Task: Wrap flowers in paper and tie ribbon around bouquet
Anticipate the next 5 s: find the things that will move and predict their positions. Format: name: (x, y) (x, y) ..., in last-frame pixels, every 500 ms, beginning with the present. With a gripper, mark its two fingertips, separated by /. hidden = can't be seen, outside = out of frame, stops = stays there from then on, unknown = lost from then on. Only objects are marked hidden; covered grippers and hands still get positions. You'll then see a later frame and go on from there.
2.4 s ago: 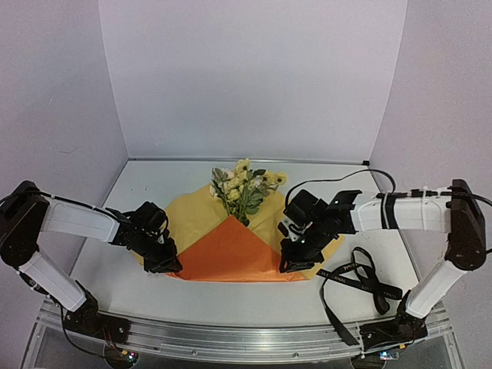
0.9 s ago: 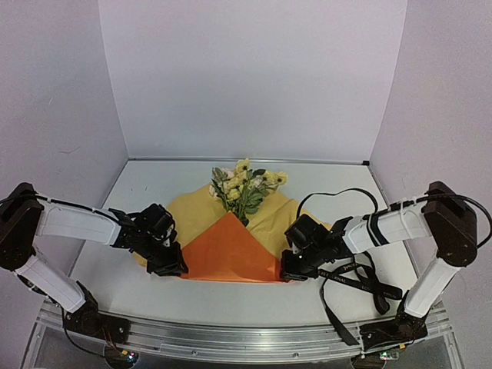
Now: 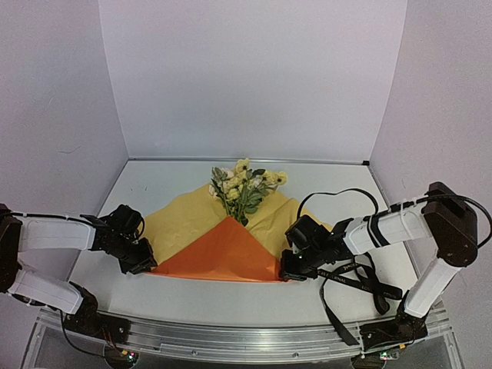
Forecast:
robot's left gripper: (149, 268)/(155, 265) (162, 237)/(169, 235) (212, 262)/(217, 261) (218, 259)/(223, 259) (220, 259)/(225, 259) (222, 259)/(227, 259) (223, 259)/(227, 259) (224, 259)/(228, 259) (235, 261)/(239, 261) (264, 271)/(267, 273) (268, 275)/(271, 276)
robot's right gripper: (281, 275)/(284, 275) (287, 274)/(294, 275) (295, 275)/(303, 276) (299, 275)/(312, 280) (301, 270)/(312, 277) (306, 272)/(314, 277) (304, 273)/(314, 279) (307, 275)/(310, 277) (312, 273)/(313, 274) (313, 270)/(313, 270) (305, 269)/(306, 269)

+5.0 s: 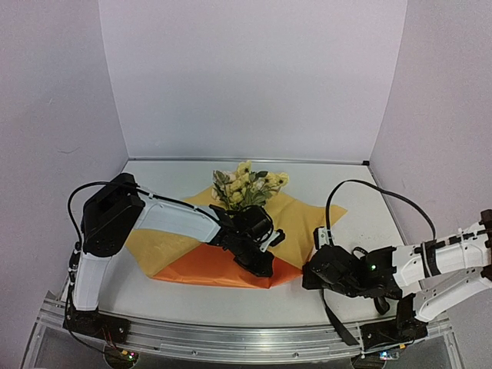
orange and yellow wrapping paper: (231, 241) (230, 242) (232, 245) (237, 247) (233, 247) (228, 248) (224, 249) (220, 250) stops
robot's left gripper: (268, 275)/(271, 276) (269, 275)/(273, 276) (272, 264)/(277, 266) (220, 283)/(224, 285) (212, 295)/(215, 296) (214, 289)/(216, 290) (212, 283)/(216, 284) (214, 236)/(220, 235) (225, 236)/(230, 235) (234, 238)/(239, 237) (230, 244)/(235, 243)
robot's right gripper: (304, 268)/(304, 268) (299, 266)/(300, 266) (315, 264)/(315, 264) (327, 263)/(327, 263) (320, 263)/(320, 263) (265, 270)/(265, 270) (242, 274)/(242, 275) (237, 274)/(242, 275) (235, 270)/(245, 273) (277, 273)/(283, 273) (275, 279)/(280, 279)

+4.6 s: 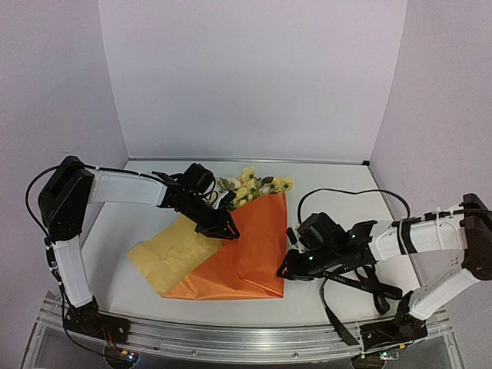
robot's left gripper: (234, 238)/(239, 237) (227, 244)/(233, 243) (174, 281)/(181, 278) (171, 295)/(179, 291) (163, 299)/(172, 293) (166, 298)/(172, 293) (165, 291)/(166, 291) (151, 285)/(157, 281) (160, 297)/(169, 289) (167, 295)/(173, 287) (166, 299)/(173, 291)
robot's right gripper: (278, 274)/(284, 274) (273, 279)/(279, 278) (248, 283)/(251, 283) (237, 289)/(240, 288) (232, 290)/(234, 290) (237, 279)/(240, 279) (247, 274)/(251, 272) (237, 277)/(240, 275) (236, 281)/(239, 280) stops

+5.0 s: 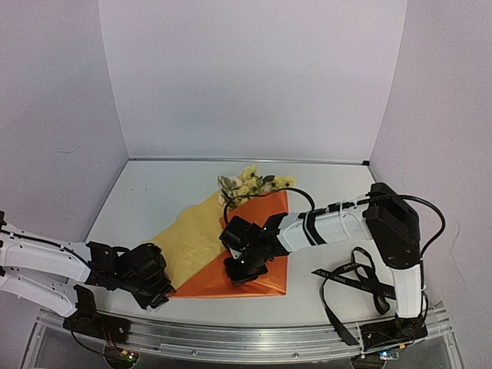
orange and yellow wrapping paper: (221, 249) (221, 249) (220, 248) (218, 246) (217, 245) (218, 242) (220, 241) (219, 240) stops
robot's left gripper: (167, 299)/(174, 291) (169, 296)/(172, 293) (153, 284)/(155, 282) (137, 282)/(148, 269) (144, 271)/(151, 264) (146, 255)/(146, 255) (155, 237)/(155, 237) (175, 221)/(176, 221) (136, 263)/(150, 249) (142, 279)/(151, 267) (148, 275)/(154, 266)
robot's right gripper: (233, 281)/(235, 280) (232, 280)/(235, 280) (231, 280)/(233, 279) (228, 279)/(230, 278) (224, 277)/(226, 277) (220, 276)/(222, 275) (218, 275)/(220, 274) (215, 271)/(217, 271) stops

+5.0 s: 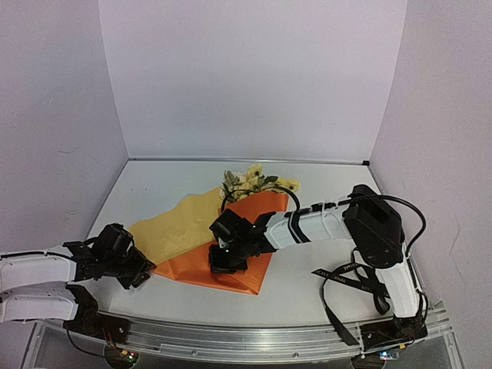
orange and yellow wrapping paper: (215, 240) (215, 239) (224, 234) (221, 236) (218, 237) (215, 238) (225, 234) (228, 234) (234, 234) (242, 235) (242, 235)
robot's left gripper: (148, 275)/(154, 266) (152, 268)/(153, 267) (165, 234)/(165, 234) (152, 266)/(152, 266) (152, 266)/(152, 266) (152, 263)/(152, 263) (170, 240)/(170, 240) (175, 238)/(175, 237) (199, 232)/(199, 232) (251, 252)/(251, 252) (257, 260)/(257, 260)
robot's right gripper: (213, 269)/(215, 270) (213, 269)/(214, 269) (212, 268)/(214, 269) (214, 271)/(218, 271) (210, 282)/(214, 280) (206, 281)/(208, 280) (207, 280)/(211, 279) (205, 281)/(214, 278) (260, 256)/(272, 254) (274, 255)/(285, 256) (284, 241)/(302, 246)

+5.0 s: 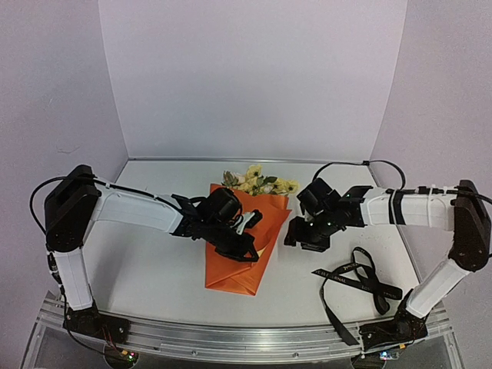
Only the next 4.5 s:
robot's left gripper: (257, 260)/(257, 260) (257, 261)/(257, 261) (253, 258)/(262, 260) (239, 261)/(243, 262) (242, 270)/(245, 271) (243, 270)/(246, 271) (243, 270)/(246, 271) (230, 276)/(233, 277) (219, 278)/(222, 277) (218, 264)/(221, 263)
robot's right gripper: (285, 242)/(303, 246) (273, 232)/(287, 237) (275, 228)/(276, 228) (277, 231)/(278, 231) (276, 233)/(280, 235) (271, 246)/(276, 247) (262, 262)/(264, 263) (263, 266)/(265, 267) stops

